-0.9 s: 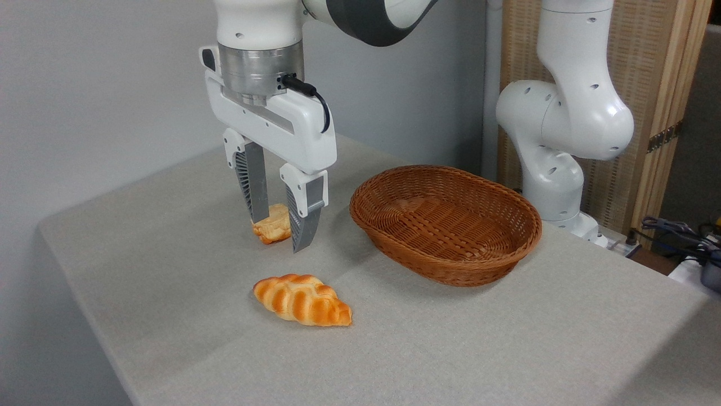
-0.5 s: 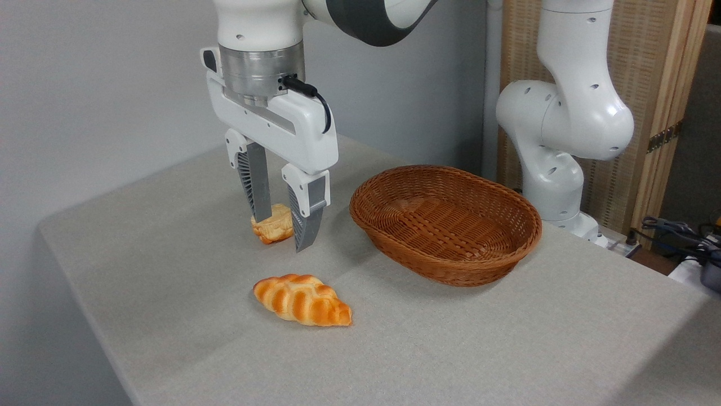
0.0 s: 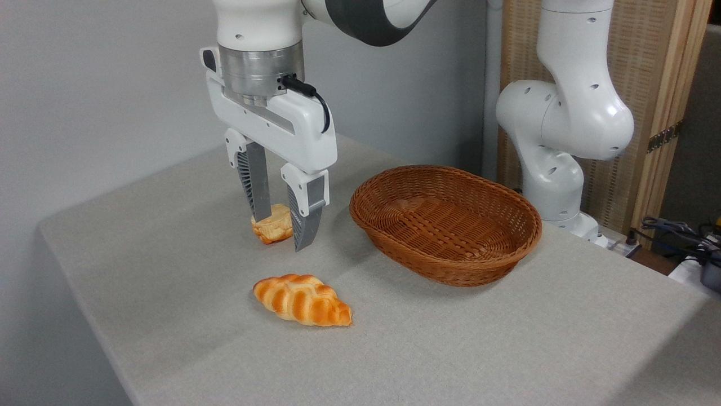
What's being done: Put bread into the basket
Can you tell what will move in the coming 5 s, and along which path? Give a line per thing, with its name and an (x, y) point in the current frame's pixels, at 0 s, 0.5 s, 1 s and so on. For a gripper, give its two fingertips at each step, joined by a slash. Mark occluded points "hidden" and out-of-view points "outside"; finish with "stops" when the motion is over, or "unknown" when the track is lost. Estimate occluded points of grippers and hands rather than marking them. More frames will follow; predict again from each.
small square bread roll: (275, 224) (275, 224) (275, 224) (274, 224) (273, 220) (274, 217) (274, 218) (268, 216) (292, 203) (336, 182) (381, 178)
robot gripper: (260, 221)/(301, 249) (252, 209)/(283, 238) (266, 210)/(287, 232) (274, 214)/(288, 231) (276, 223)/(285, 236) (278, 223)/(285, 233) (277, 222)/(284, 232) (271, 217)/(278, 227) (296, 202)/(303, 211) (341, 180)/(349, 189) (382, 168)/(393, 176)

